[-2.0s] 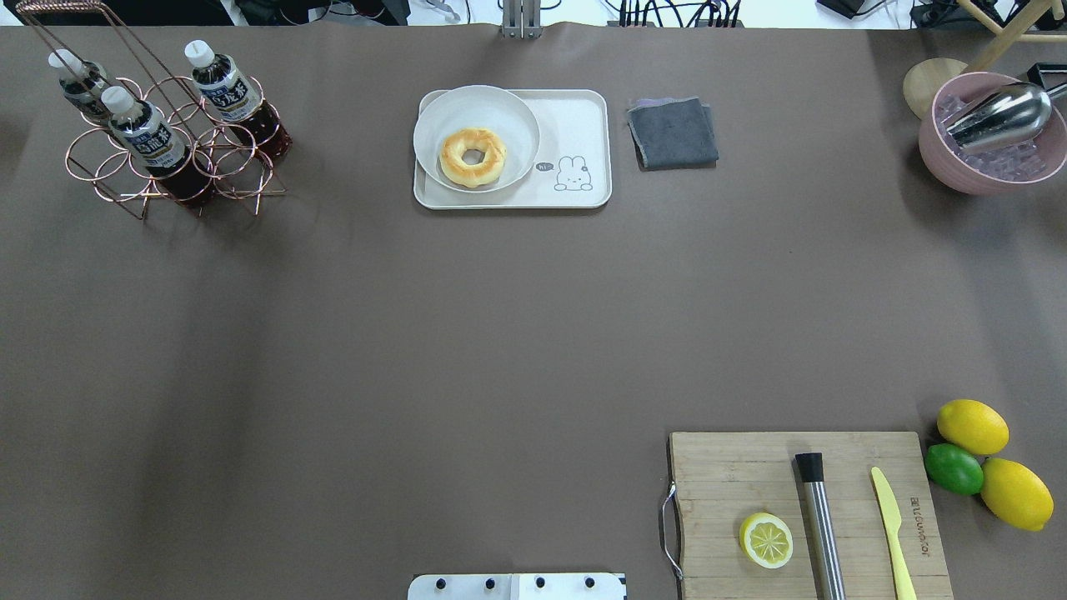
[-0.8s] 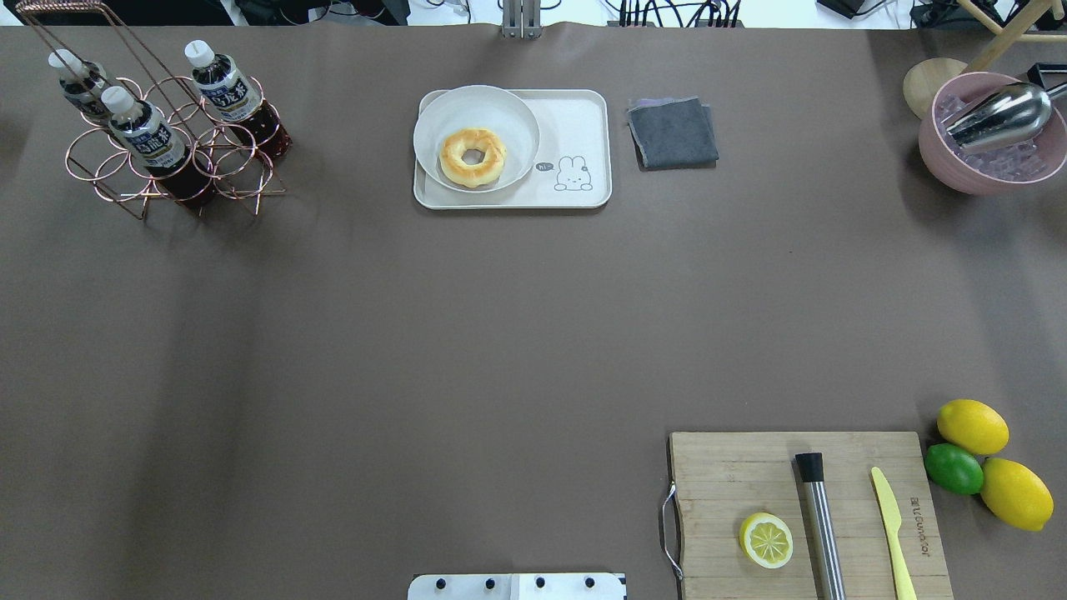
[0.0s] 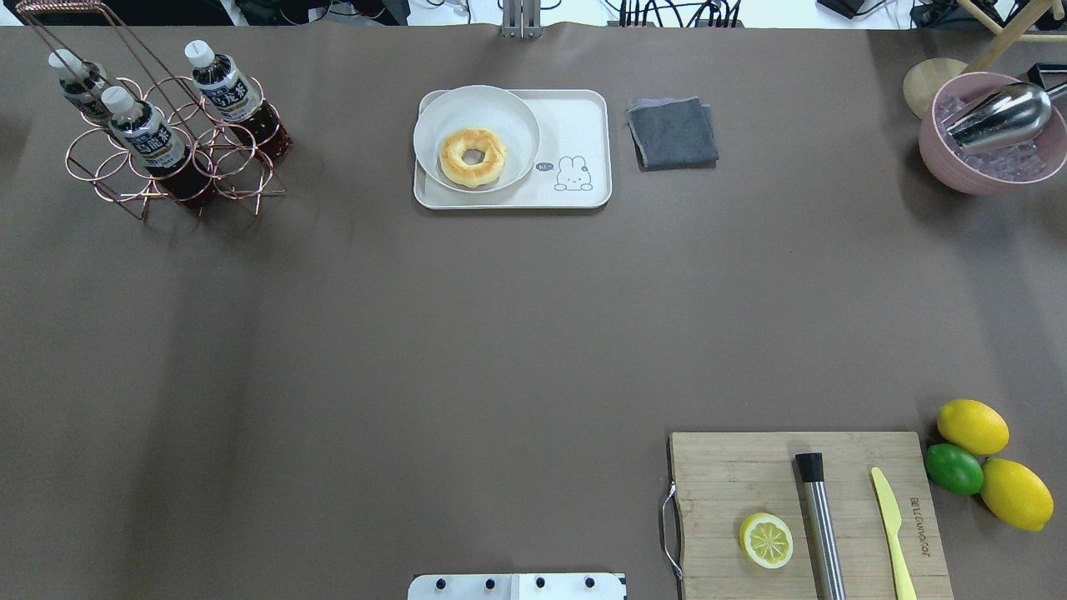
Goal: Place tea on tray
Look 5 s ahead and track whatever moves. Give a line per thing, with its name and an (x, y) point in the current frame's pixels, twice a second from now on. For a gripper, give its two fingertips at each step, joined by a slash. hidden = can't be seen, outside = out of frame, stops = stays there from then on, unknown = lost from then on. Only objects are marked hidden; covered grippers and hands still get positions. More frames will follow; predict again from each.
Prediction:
robot's left gripper: outside outside outside outside outside outside outside outside/(21, 122) outside/(77, 98) (16, 89)/(98, 104) (62, 93)/(138, 104)

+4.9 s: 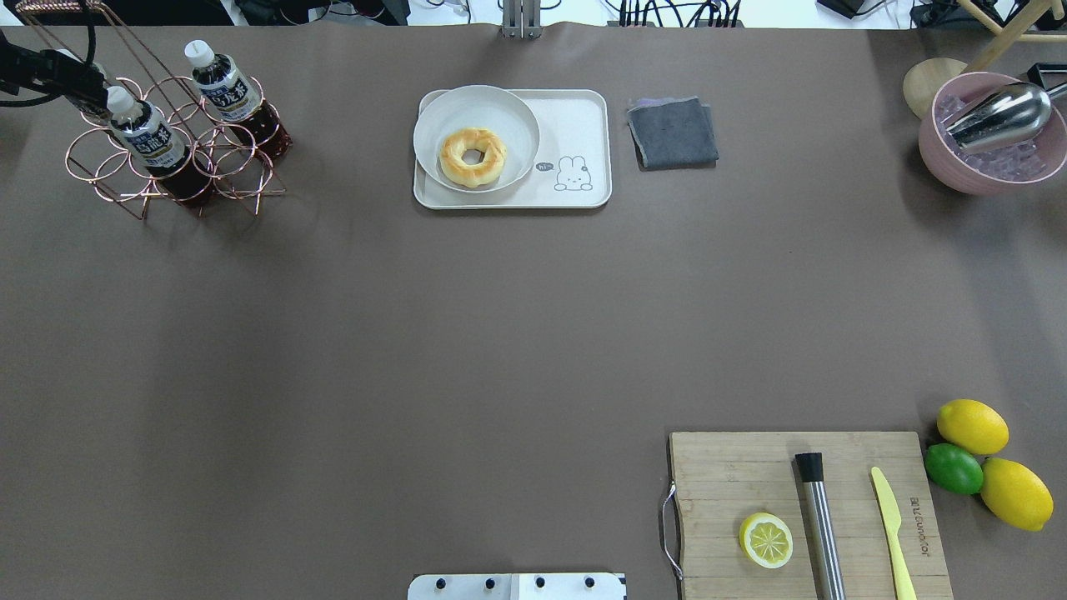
tea bottle with white cap: (162, 148) (162, 148) (162, 148) (162, 148) (160, 147) (150, 135) (125, 106) (88, 86) (154, 153) (316, 266) (435, 299)
robot's left gripper: (57, 91)/(133, 102) (78, 101)/(149, 111) (83, 104)/(148, 112) (102, 102)/(151, 109) (117, 98)/(142, 102) (98, 78)/(123, 81) (58, 32)/(86, 34) outside (77, 76)/(110, 75) (263, 212)/(295, 208) (404, 260)/(434, 254)

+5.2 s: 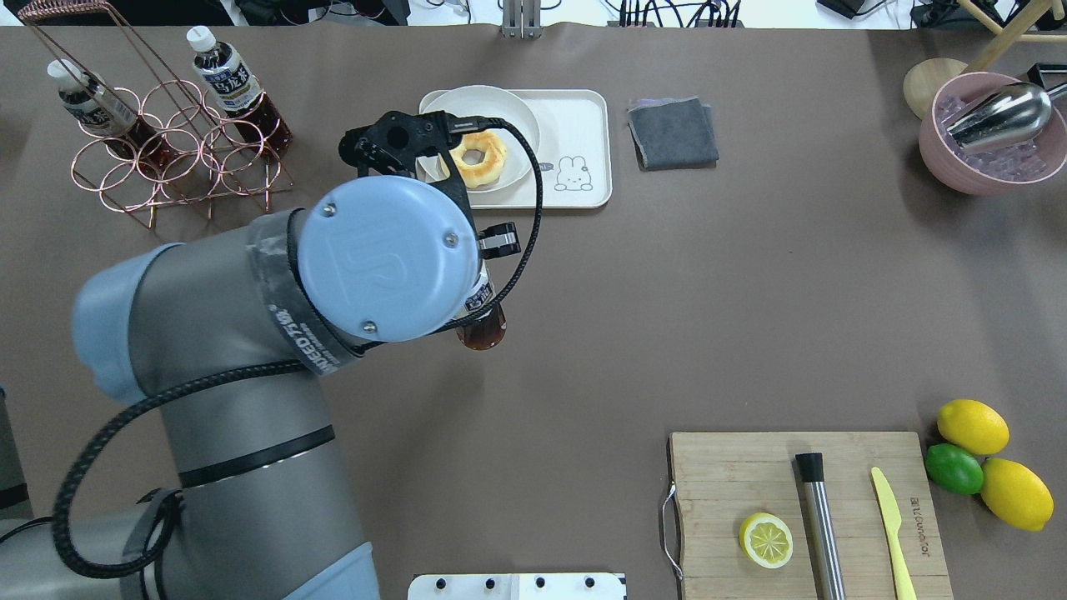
tea bottle with white cap: (473, 303) (506, 302) (511, 301) stops
robot's left gripper: (433, 261)/(462, 255) (471, 272)/(499, 266) (480, 272)/(507, 268) (459, 277)/(524, 267) (443, 252)/(522, 249) (366, 197)/(444, 210) (254, 174)/(330, 192) (2, 162)/(86, 191) outside outside outside
robot's right gripper: outside outside outside outside outside outside outside outside (902, 141)/(978, 149) (719, 200)/(802, 200) (594, 237)/(679, 235)

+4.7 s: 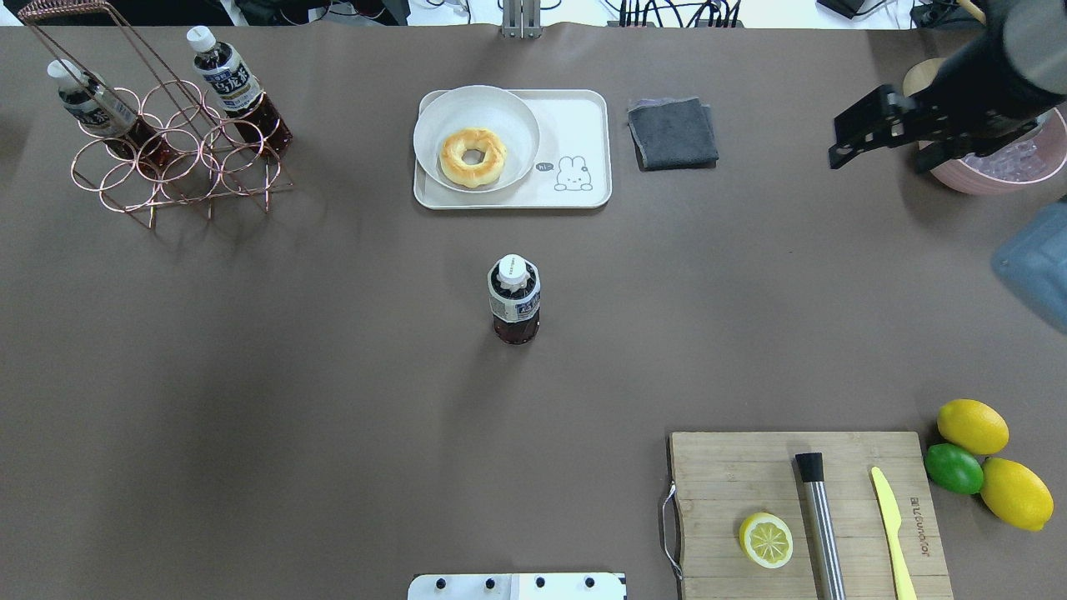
tea bottle with white cap: (515, 300) (515, 300) (515, 300) (515, 300) (515, 300) (515, 300) (516, 297) (523, 275) (549, 208) (579, 136) (586, 106)
robot's right gripper: (669, 212)/(755, 211) (564, 244)/(647, 244) (500, 248)/(582, 251) (483, 242)/(561, 244) (478, 255)/(548, 256) (479, 269)/(540, 270) (495, 268)/(527, 268) (504, 239)/(532, 240) (544, 159)/(572, 161) (577, 70)/(603, 72) (575, 47)/(599, 48)

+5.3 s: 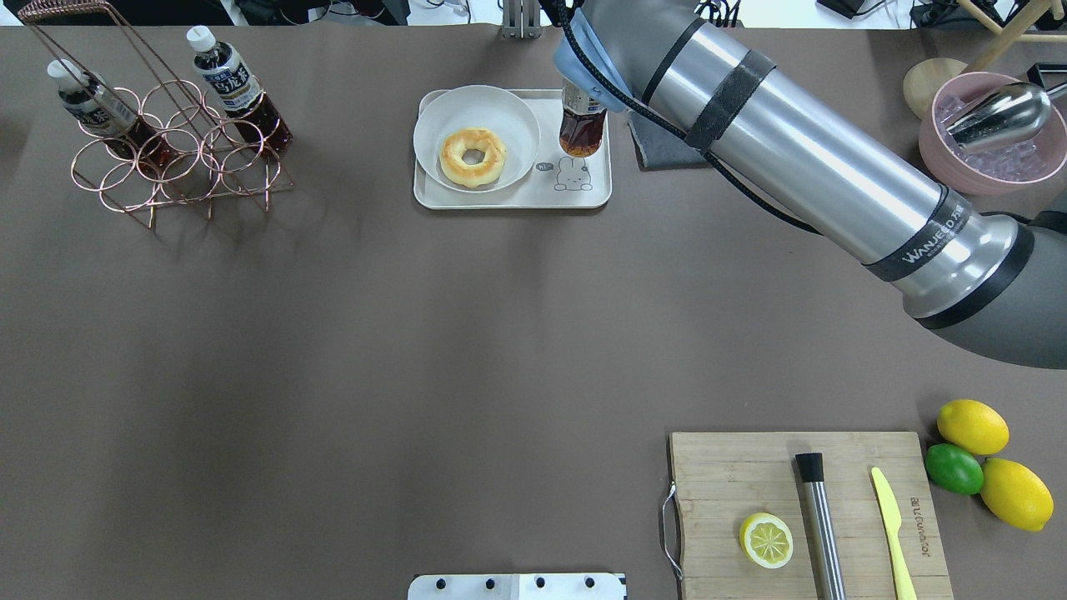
robot's right gripper: (575, 49)/(598, 51) (567, 60)/(590, 61) (559, 64)/(590, 65) (533, 42)/(602, 46) (541, 33)/(623, 40) (675, 127)/(763, 123) (870, 174)/(956, 149) (1065, 181)/outside outside outside outside

